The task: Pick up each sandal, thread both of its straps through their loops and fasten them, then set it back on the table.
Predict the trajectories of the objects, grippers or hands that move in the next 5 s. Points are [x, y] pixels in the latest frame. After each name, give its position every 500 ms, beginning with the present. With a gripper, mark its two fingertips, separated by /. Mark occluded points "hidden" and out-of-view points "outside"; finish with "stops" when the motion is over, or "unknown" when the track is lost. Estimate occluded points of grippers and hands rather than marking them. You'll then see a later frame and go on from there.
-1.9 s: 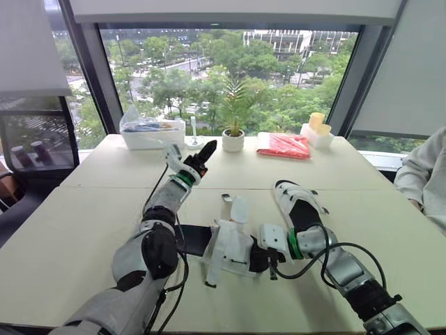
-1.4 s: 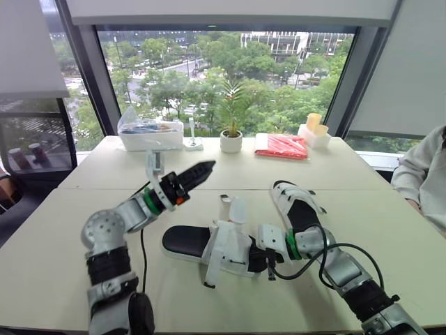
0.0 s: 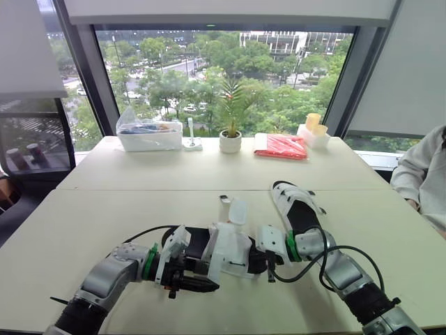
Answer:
left gripper: [219, 286]/[217, 269] [220, 252]/[218, 243] [220, 217]/[219, 216] [223, 220]/[221, 219] [219, 232]/[217, 226] [210, 249]/[209, 236] [201, 266]/[200, 245] [202, 278]/[201, 253] [209, 285]/[208, 259] [217, 293]/[215, 266] [219, 304]/[219, 301]

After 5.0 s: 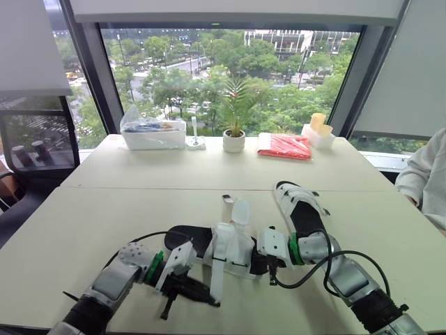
left gripper: [219, 304]/[219, 301] [215, 310]/[216, 306] [237, 222]/[236, 218] [239, 218]/[238, 215] [237, 217]/[228, 207] [233, 218]/[220, 202] [230, 208]/[217, 194] [240, 200]/[227, 192] [259, 213]/[256, 211] [249, 196]/[247, 194] [249, 189]/[247, 188]

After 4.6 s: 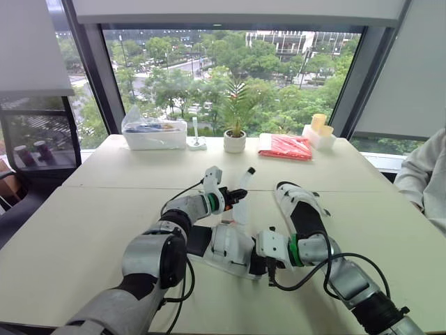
left gripper: [247, 193]/[245, 191] [249, 189]/[247, 187] [241, 225]/[240, 222] [209, 292]/[222, 259] [217, 311]/[224, 275] [232, 301]/[233, 285] [241, 260]/[240, 258] [244, 242]/[242, 241] [248, 246]/[246, 244] [248, 246]/[247, 244] [245, 245]/[243, 243]

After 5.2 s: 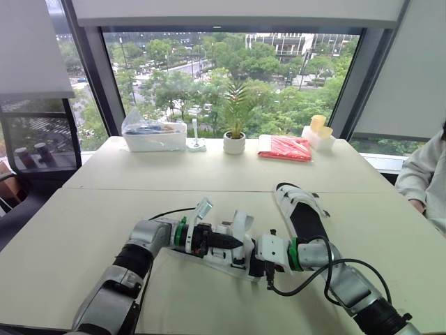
left gripper: [243, 244]/[242, 243] [244, 245]/[242, 244] [244, 246]/[243, 245] [244, 249]/[243, 247] [239, 252]/[238, 250] [239, 253]/[237, 250] [237, 254]/[237, 252] [236, 256]/[236, 253] [234, 257]/[238, 246] [233, 256]/[239, 235] [235, 254]/[234, 236]

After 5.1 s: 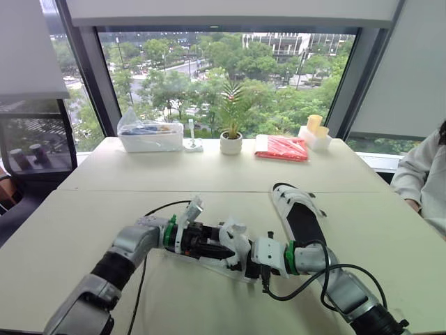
left gripper: [235, 254]/[233, 237] [238, 253]/[237, 242] [242, 252]/[241, 246] [242, 251]/[242, 249] [241, 252]/[240, 250] [238, 256]/[238, 253] [238, 257]/[238, 254] [237, 258]/[239, 256] [235, 261]/[237, 259] [235, 263]/[236, 261] [234, 270]/[236, 267]

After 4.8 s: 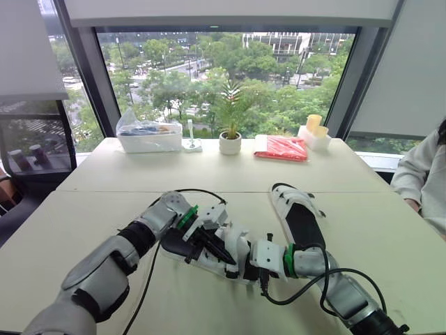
left gripper: [234, 265]/[236, 262] [235, 278]/[236, 275] [231, 278]/[233, 276] [205, 296]/[218, 261] [222, 304]/[227, 267] [211, 312]/[217, 275] [223, 311]/[224, 274] [229, 311]/[228, 274] [232, 296]/[230, 281] [233, 278]/[233, 275] [235, 261]/[236, 258]

